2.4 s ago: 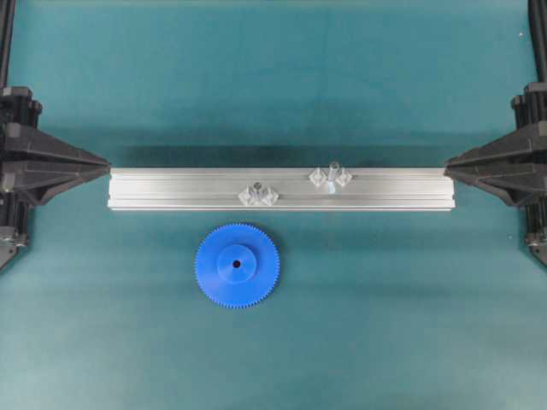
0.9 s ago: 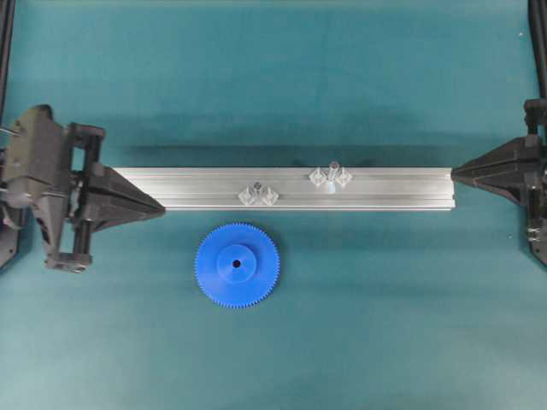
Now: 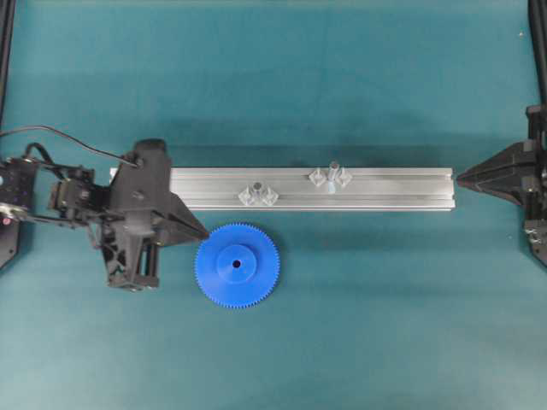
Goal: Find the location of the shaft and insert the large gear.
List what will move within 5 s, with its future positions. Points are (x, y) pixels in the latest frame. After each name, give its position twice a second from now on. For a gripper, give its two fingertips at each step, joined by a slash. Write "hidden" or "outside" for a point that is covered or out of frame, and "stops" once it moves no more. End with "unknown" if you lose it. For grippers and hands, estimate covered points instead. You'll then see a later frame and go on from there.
left gripper: (209, 234)/(208, 237) (226, 243)/(225, 246) (233, 248)/(232, 252) (238, 254)/(237, 259) (239, 255)/(237, 264) (240, 253)/(237, 271) (242, 239)/(235, 286) (241, 238)/(234, 289) (240, 239)/(234, 290) (239, 241)/(234, 290) (239, 244)/(235, 287)

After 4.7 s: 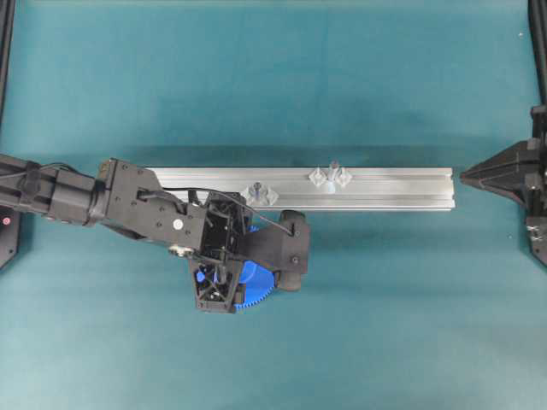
large blue gear: (237, 265) (237, 265) (237, 265) (238, 265) (243, 261) (252, 251) (260, 241) (268, 220) (276, 197) (297, 188) (312, 180)
left gripper: (239, 241)/(234, 290) (239, 246)/(235, 285) (238, 247)/(235, 284) (240, 247)/(236, 284) (245, 242)/(241, 281) (254, 231)/(248, 271) (263, 221)/(256, 262) (272, 199)/(264, 240) (280, 177)/(272, 218) (302, 167)/(292, 208) (316, 160)/(307, 201)

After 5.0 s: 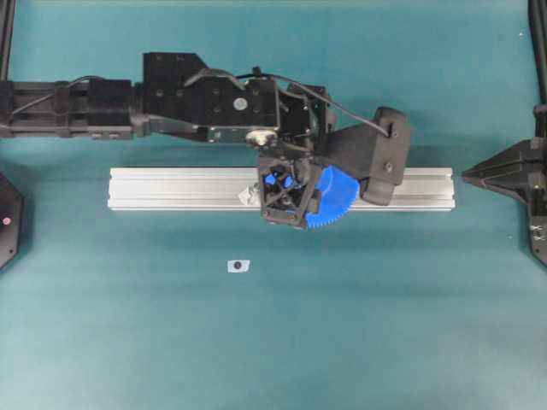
large blue gear: (312, 180) (324, 177) (336, 174) (338, 169) (336, 165) (335, 163) (335, 162) (334, 166) (333, 169) stops
left gripper: (316, 160)/(308, 201) (328, 157)/(320, 197) (340, 153)/(332, 194) (342, 149)/(334, 189) (340, 144)/(332, 185) (338, 142)/(332, 182) (338, 142)/(332, 182) (337, 145)/(331, 185) (336, 148)/(330, 187) (335, 151)/(329, 190) (337, 147)/(329, 195)

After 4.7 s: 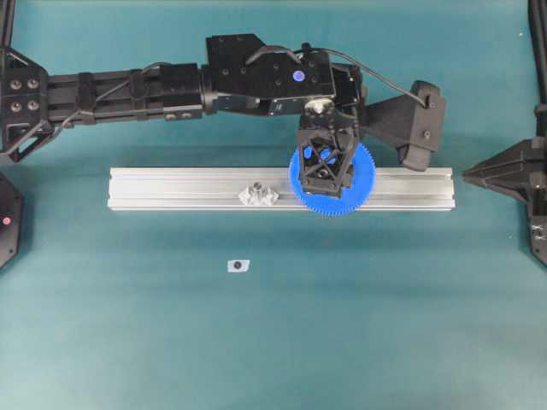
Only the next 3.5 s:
left gripper: (335, 150)/(329, 190) (338, 144)/(328, 197) (338, 143)/(329, 196) (337, 142)/(330, 198) (336, 141)/(330, 198) stops

